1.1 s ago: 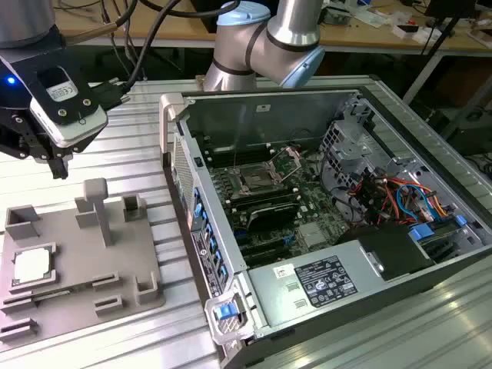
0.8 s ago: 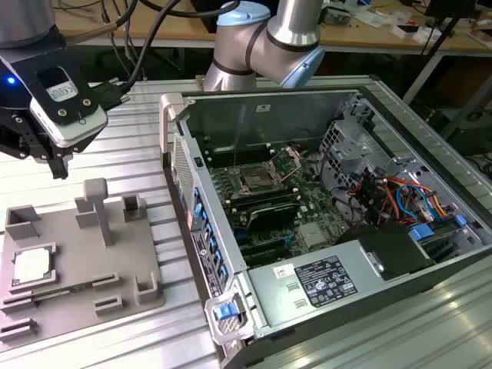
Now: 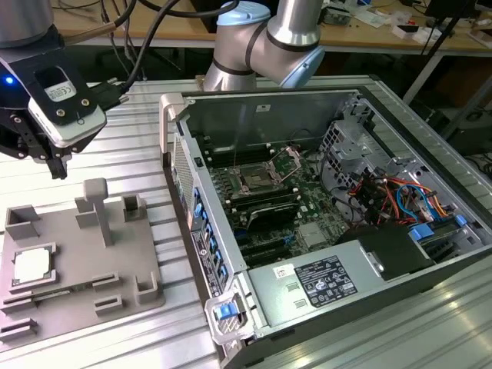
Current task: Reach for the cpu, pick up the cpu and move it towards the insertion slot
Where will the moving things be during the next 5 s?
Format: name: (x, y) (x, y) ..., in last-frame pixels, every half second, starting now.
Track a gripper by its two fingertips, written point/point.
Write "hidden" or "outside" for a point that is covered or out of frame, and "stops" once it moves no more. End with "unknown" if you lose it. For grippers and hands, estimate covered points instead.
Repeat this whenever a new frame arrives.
gripper: (59, 181)/(58, 181) (57, 181)/(56, 181) (54, 182)/(54, 182) (52, 182)/(51, 182) (45, 184)/(44, 184) (38, 185)/(38, 185) (33, 186)/(33, 186) (29, 187)/(28, 187) (23, 190)/(23, 190) (14, 196)/(14, 196) (2, 199)/(1, 199)

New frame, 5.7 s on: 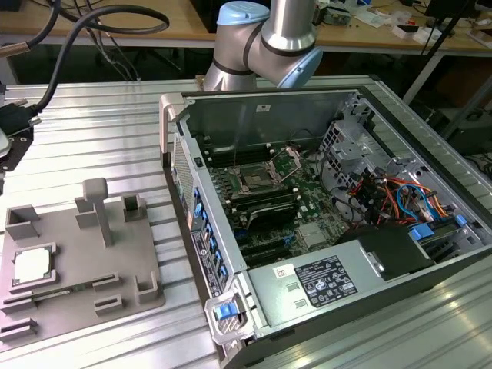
gripper: outside (7, 198)/outside (20, 200)/outside (21, 205)/outside (21, 205)/outside (21, 205)/outside (21, 207)/outside (24, 210)/outside (26, 217)/outside (28, 221)/outside (31, 224)/outside

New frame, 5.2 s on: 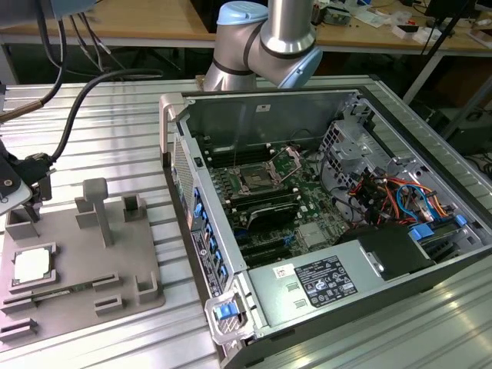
gripper: (34, 224)/outside (34, 224)/outside (34, 225)/outside (35, 228)/outside (37, 231)/outside (40, 233)/outside (41, 234)/outside (41, 234)/outside (41, 235)/outside (42, 237)/outside (43, 239)/outside

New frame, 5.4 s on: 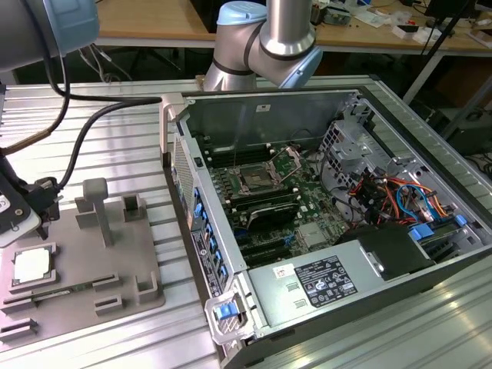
gripper: (44, 241)/outside (46, 244)/outside (48, 249)/(2, 261) (50, 254)/(5, 266) (52, 258)/(7, 270) (53, 260)/(9, 272) (53, 261)/(9, 274) (54, 263)/(10, 275) (54, 265)/(11, 277) stops

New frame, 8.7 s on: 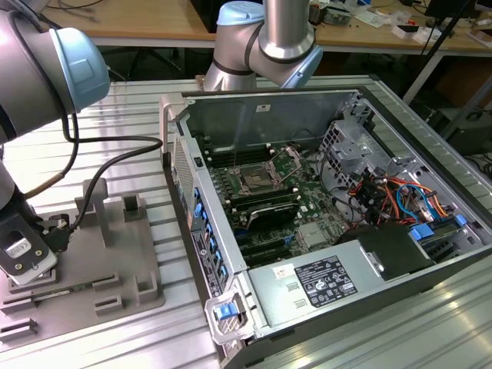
silver square CPU: (32, 265) (31, 264) (31, 263) (30, 262) (29, 260) (27, 258) (26, 257) stops
gripper: (53, 268)/(18, 278) (52, 268)/(18, 278) (52, 267)/(17, 277) (51, 266)/(15, 275) (49, 264)/(14, 274) (48, 263)/(13, 272) (47, 261)/(11, 271) stops

